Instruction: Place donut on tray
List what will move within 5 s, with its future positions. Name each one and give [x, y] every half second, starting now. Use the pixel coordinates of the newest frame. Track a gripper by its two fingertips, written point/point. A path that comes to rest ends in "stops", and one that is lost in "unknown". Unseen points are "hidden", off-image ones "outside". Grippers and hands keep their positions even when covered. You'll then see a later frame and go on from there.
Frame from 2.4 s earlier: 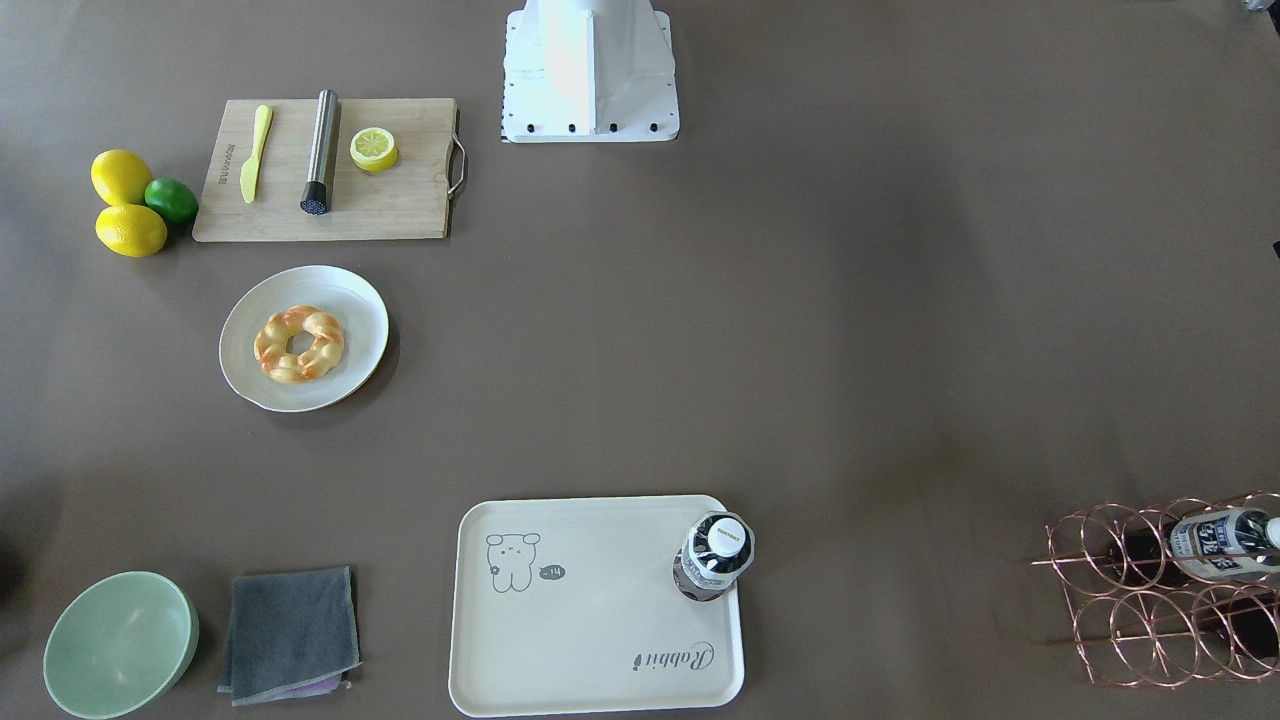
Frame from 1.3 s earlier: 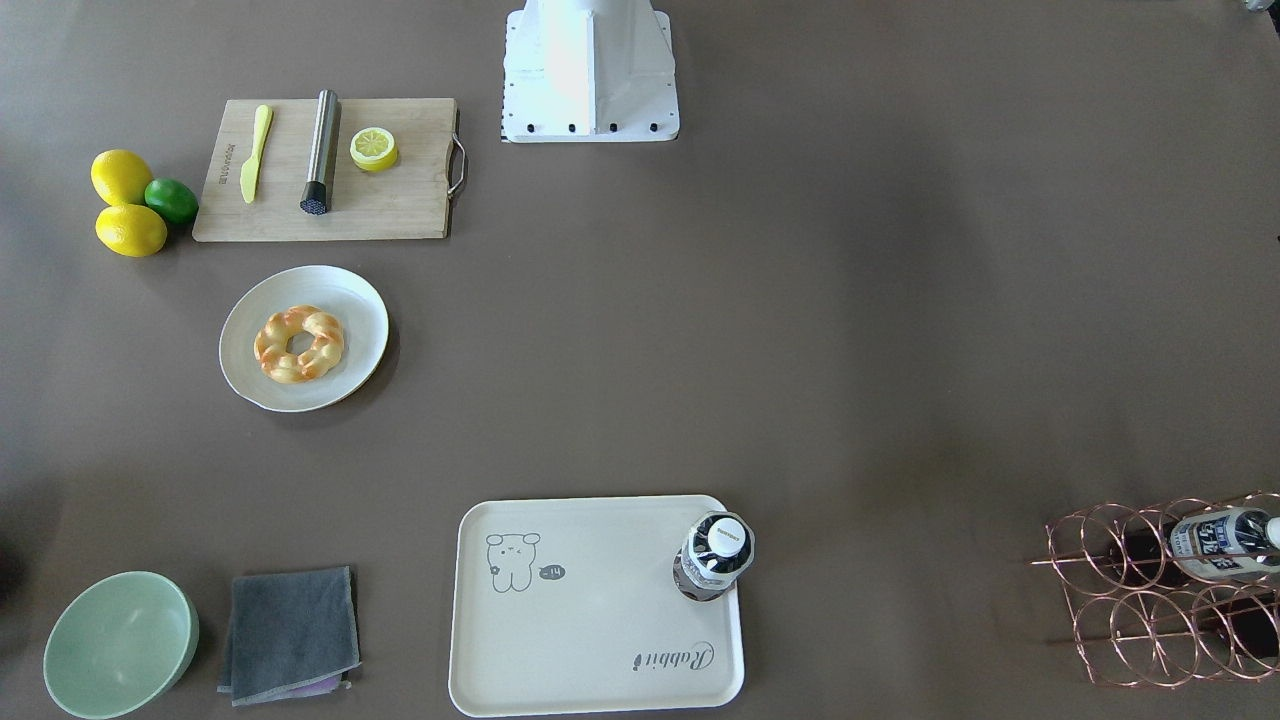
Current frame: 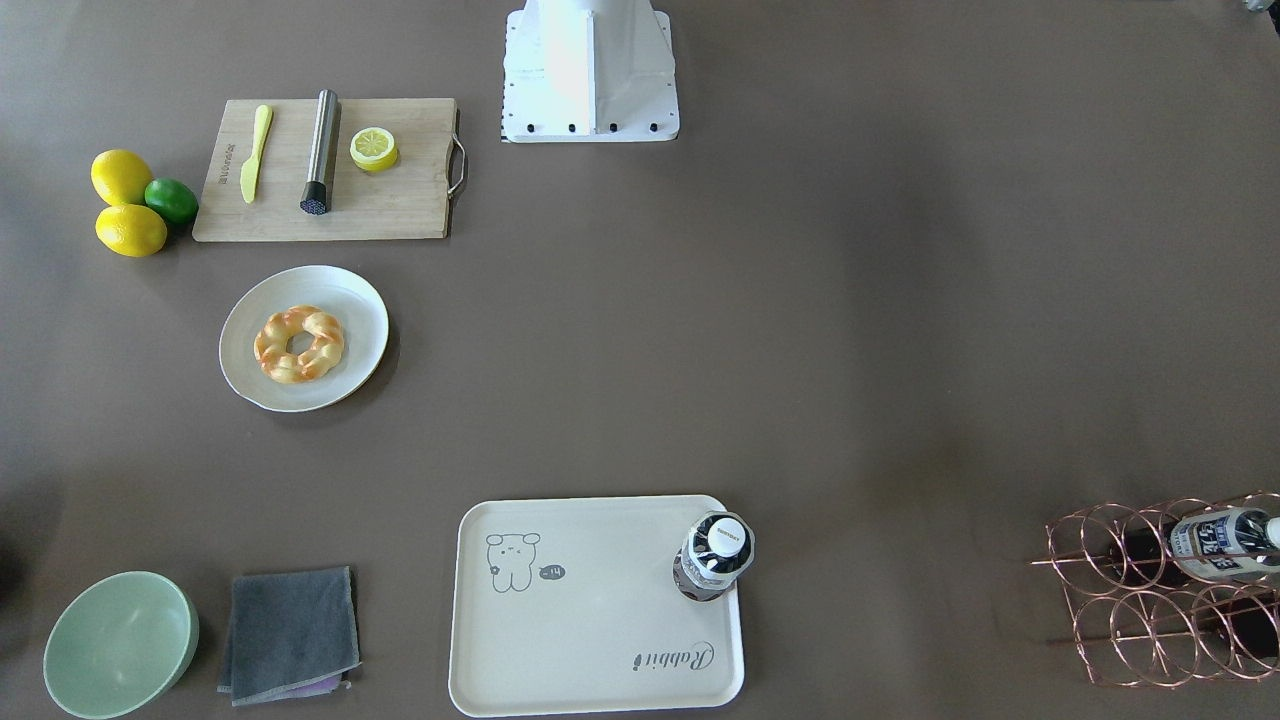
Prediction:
black robot gripper: outside outside outside outside outside outside outside outside [121, 333]/[113, 345] [202, 336]/[195, 348] [244, 328]/[238, 340]

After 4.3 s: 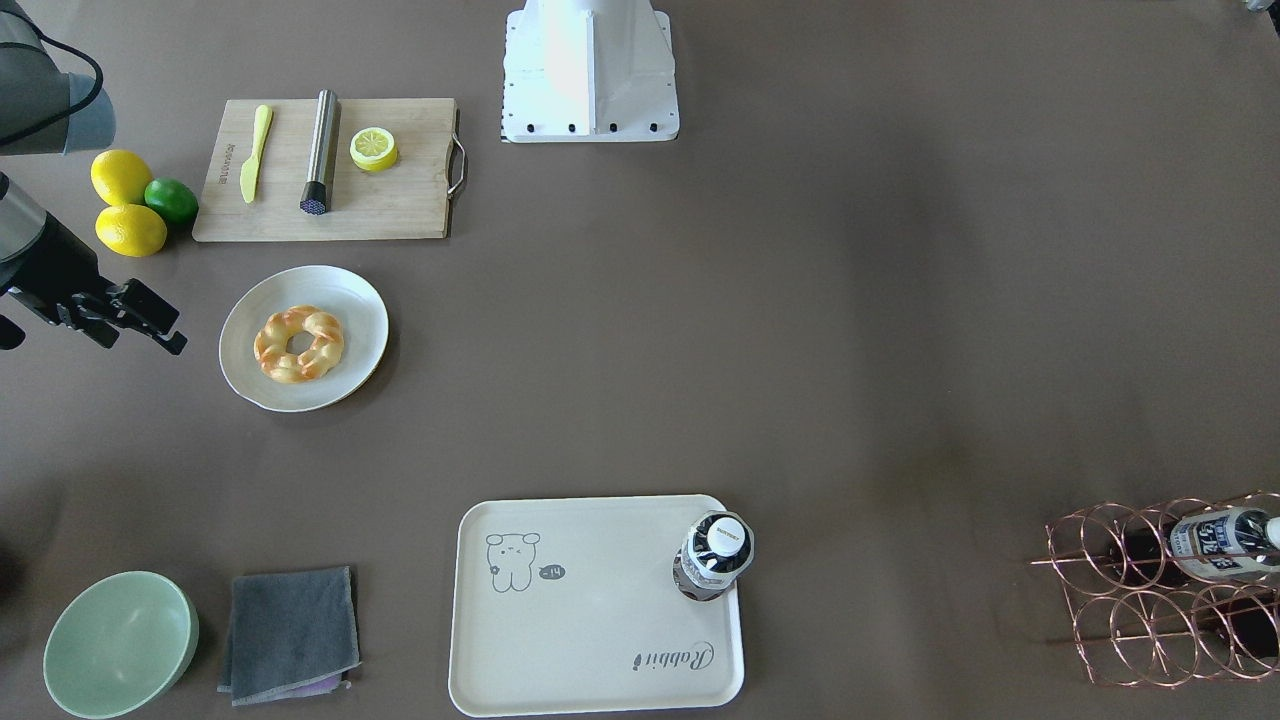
white round plate: [304, 338] [304, 338] [303, 339] [303, 339] [299, 340] [285, 343] [264, 343] [268, 370] [369, 475] [470, 580] [523, 596]
golden twisted donut: [298, 344] [298, 344] [297, 344] [297, 344] [293, 345] [279, 347] [259, 347] [264, 374] [361, 474] [459, 574] [511, 590]
black robot gripper: [184, 340]/[176, 352] [229, 331]/[222, 343] [241, 331]/[235, 342] [237, 336]/[231, 345] [230, 338]/[224, 347] [213, 332]/[207, 341] [190, 327]/[183, 337] [195, 348]/[187, 358] [300, 432]/[292, 442] [404, 517]/[396, 527] [463, 530]/[453, 540]

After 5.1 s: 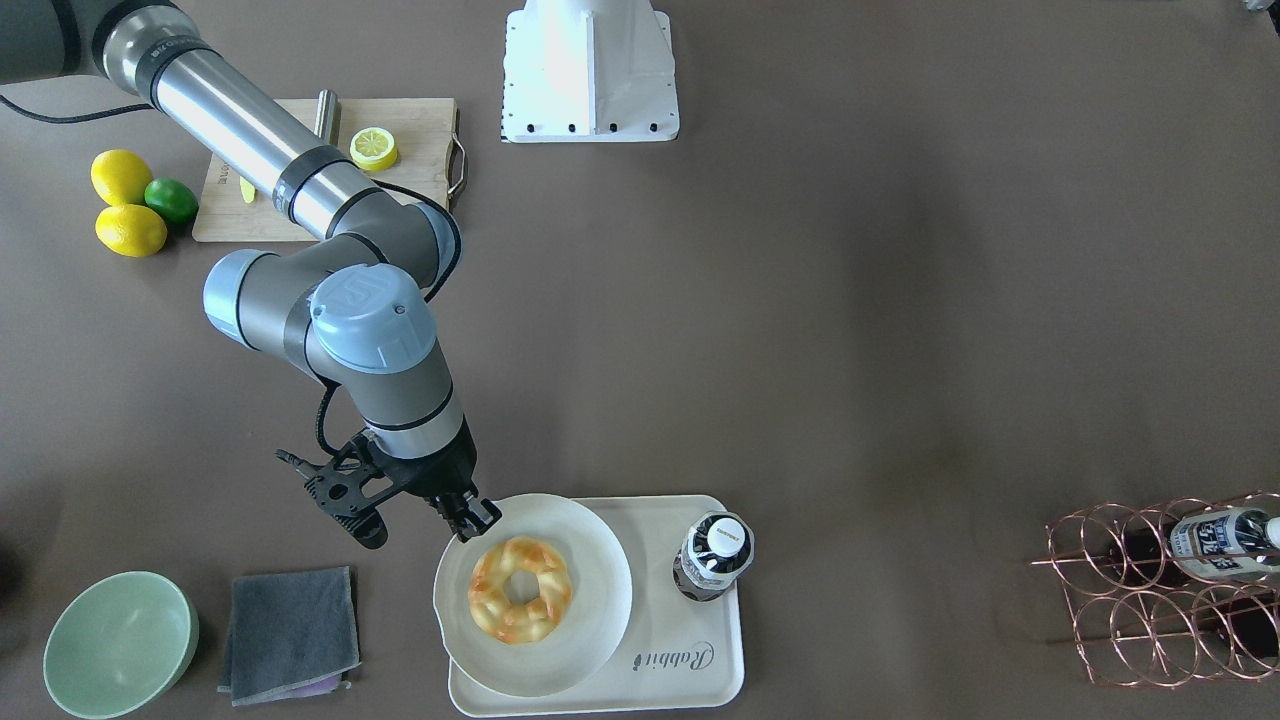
black robot gripper: [474, 530]/[464, 540] [484, 532]/[474, 542] [492, 535]/[481, 545] [488, 545]/[476, 555] [484, 555]/[471, 565] [417, 517]/[402, 528] [266, 418]/[252, 430] outside outside outside outside

